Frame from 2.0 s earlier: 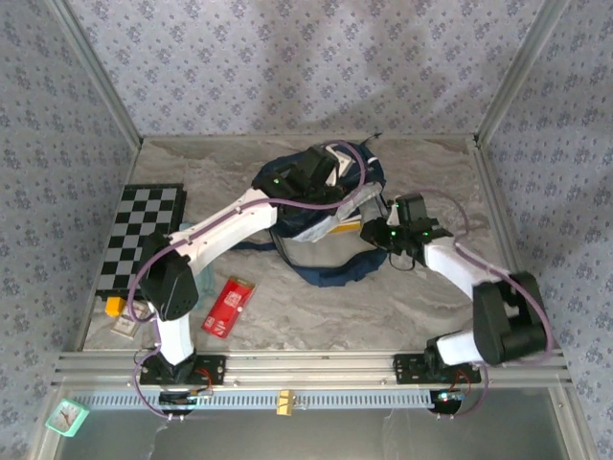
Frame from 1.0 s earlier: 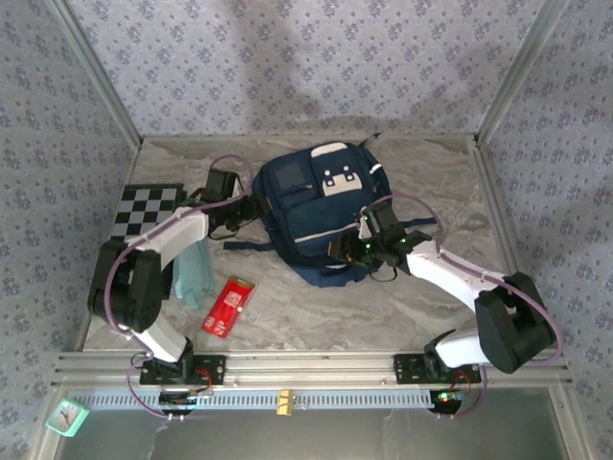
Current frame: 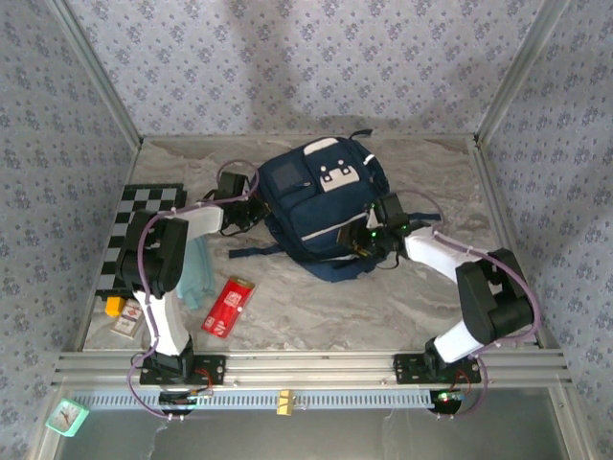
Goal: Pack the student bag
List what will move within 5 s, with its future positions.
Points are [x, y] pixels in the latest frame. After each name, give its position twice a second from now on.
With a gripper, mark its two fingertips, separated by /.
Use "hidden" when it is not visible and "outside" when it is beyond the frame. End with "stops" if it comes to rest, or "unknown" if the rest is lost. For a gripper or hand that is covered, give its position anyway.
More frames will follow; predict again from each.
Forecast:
navy blue backpack: [326, 206] [345, 205] [345, 206] [344, 203] [340, 199] [336, 195] [335, 195] [335, 195] [336, 195] [338, 197] [340, 198]
robot's left gripper: [267, 213]/[267, 213] [300, 239]/[300, 238] [306, 240]/[306, 240] [310, 244]/[310, 243] [314, 244]/[314, 244] [314, 244]/[314, 243] [314, 245]/[315, 245] [314, 245]/[314, 244] [303, 233]/[303, 233] [282, 221]/[282, 220] [280, 207]/[286, 200]
robot's right gripper: [341, 240]/[356, 247] [381, 197]/[399, 205] [337, 258]/[356, 258] [341, 254]/[356, 255] [330, 257]/[346, 255] [325, 257]/[335, 255] [324, 251]/[334, 249] [327, 249]/[330, 248] [338, 251]/[339, 251] [355, 259]/[355, 259] [328, 268]/[328, 268]

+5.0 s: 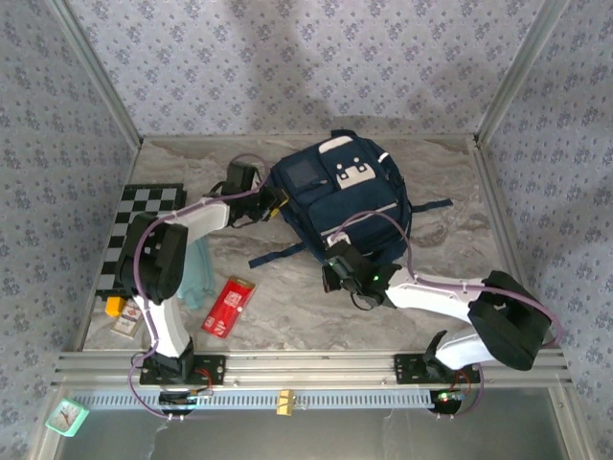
navy blue backpack: [340, 198] [340, 198] [340, 198] [330, 201] stops
robot's left gripper: [279, 208]/[286, 200] [298, 257]/[307, 244] [312, 247]/[312, 247] [284, 229]/[285, 228] [274, 213]/[278, 208] [284, 241]/[296, 228] [292, 239]/[293, 237] [294, 239]/[294, 239] [291, 236]/[291, 236] [265, 213]/[265, 213] [268, 229]/[275, 221]
robot's right gripper: [328, 268]/[328, 268] [325, 268]/[326, 268] [328, 272]/[328, 272] [355, 270]/[355, 270] [336, 268]/[336, 268] [331, 268]/[332, 268] [331, 263]/[333, 262] [327, 260]/[333, 259] [332, 256]/[332, 256] [361, 259]/[361, 259] [324, 262]/[325, 262]

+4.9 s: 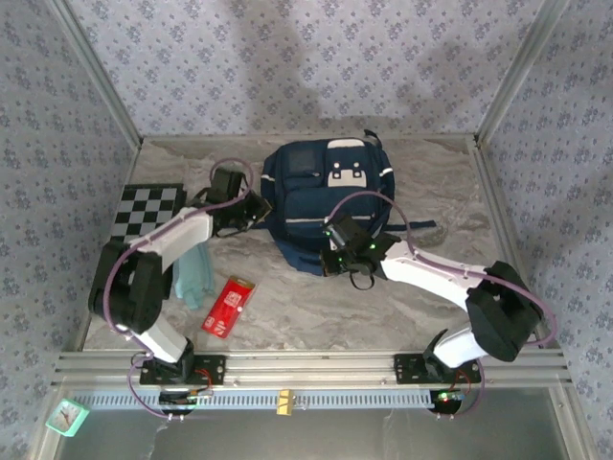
robot's left gripper: [265, 213]/[268, 210] [288, 254]/[299, 240] [295, 249]/[295, 249] [262, 221]/[262, 221] [259, 227]/[273, 214] [291, 263]/[305, 248] [291, 249]/[292, 248] [279, 244]/[280, 243] [288, 239]/[300, 232] [305, 250]/[317, 245] [305, 255]/[316, 251]
robot's right gripper: [326, 260]/[327, 260] [324, 263]/[325, 263] [335, 265]/[335, 265] [340, 264]/[340, 264] [315, 263]/[315, 263] [316, 264]/[316, 264] [344, 260]/[344, 260] [360, 250]/[360, 251] [364, 231]/[379, 238] [361, 211]/[372, 221] [362, 208]/[369, 215]

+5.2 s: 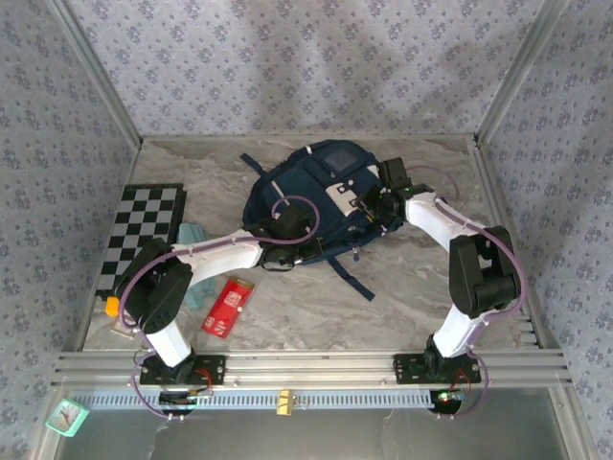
navy blue backpack: [320, 199] [320, 199] [320, 199] [320, 199] [316, 198] [330, 196] [339, 199] stops
robot's left gripper: [305, 256]/[316, 251] [305, 257]/[316, 253] [305, 258]/[316, 254] [302, 261]/[315, 256] [291, 262]/[306, 258] [283, 248]/[296, 245] [272, 230]/[289, 226] [325, 232]/[340, 233] [342, 227]/[353, 228] [336, 221]/[341, 221] [339, 218]/[339, 218]
robot's right gripper: [360, 206]/[368, 214] [353, 203]/[363, 214] [346, 202]/[360, 217] [341, 205]/[359, 221] [352, 206]/[352, 207] [353, 199]/[354, 199] [355, 206]/[355, 207] [354, 205]/[355, 205] [355, 202]/[355, 202] stops

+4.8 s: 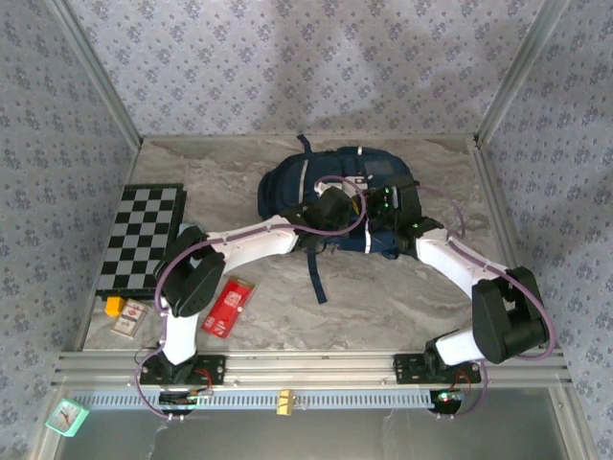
navy blue backpack: [339, 200] [339, 200] [331, 199] [327, 198] [326, 198] [335, 196] [339, 197] [340, 197] [340, 197] [341, 196] [348, 195]
robot's left gripper: [337, 219]/[342, 219] [325, 217]/[326, 217] [317, 232]/[318, 232] [339, 235]/[339, 235] [340, 235]/[340, 236] [315, 245]/[316, 245] [324, 243]/[325, 243] [324, 242]/[325, 242] [325, 242]/[325, 243] [324, 243]/[325, 243] [296, 244]/[296, 244]
robot's right gripper: [354, 199]/[354, 199] [358, 197]/[358, 197] [365, 190]/[365, 190] [367, 187]/[375, 201] [347, 215]/[350, 222] [366, 208]/[366, 208] [375, 186]/[384, 199] [352, 222]/[362, 237] [343, 225]/[349, 236] [355, 223]/[356, 224] [382, 203]/[383, 206]

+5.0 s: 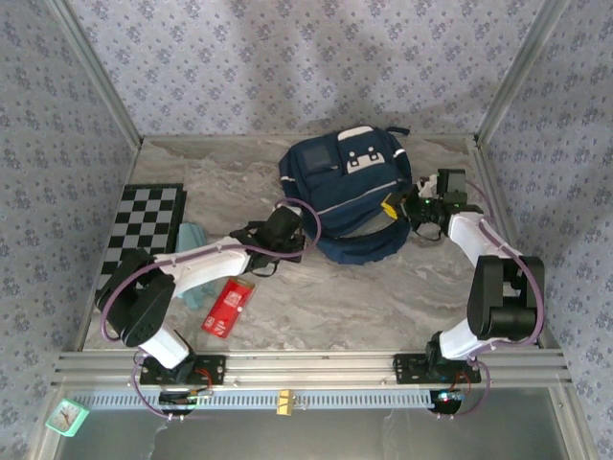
robot's left gripper: [296, 244]/[296, 244] [315, 236]/[315, 236] [314, 233]/[315, 234] [302, 223]/[312, 227] [329, 232]/[342, 239] [330, 221]/[342, 226] [338, 222]/[340, 223] [318, 222]/[319, 222] [295, 201]/[295, 201] [285, 200]/[291, 200] [247, 229]/[263, 225]
robot's right gripper: [382, 203]/[383, 206] [354, 211]/[365, 225] [351, 226]/[352, 227] [356, 206]/[356, 207] [358, 202]/[358, 202] [358, 199]/[358, 199] [359, 197]/[359, 198] [360, 198]/[360, 198] [366, 198]/[366, 198] [356, 198]/[358, 202] [341, 235]/[358, 244]

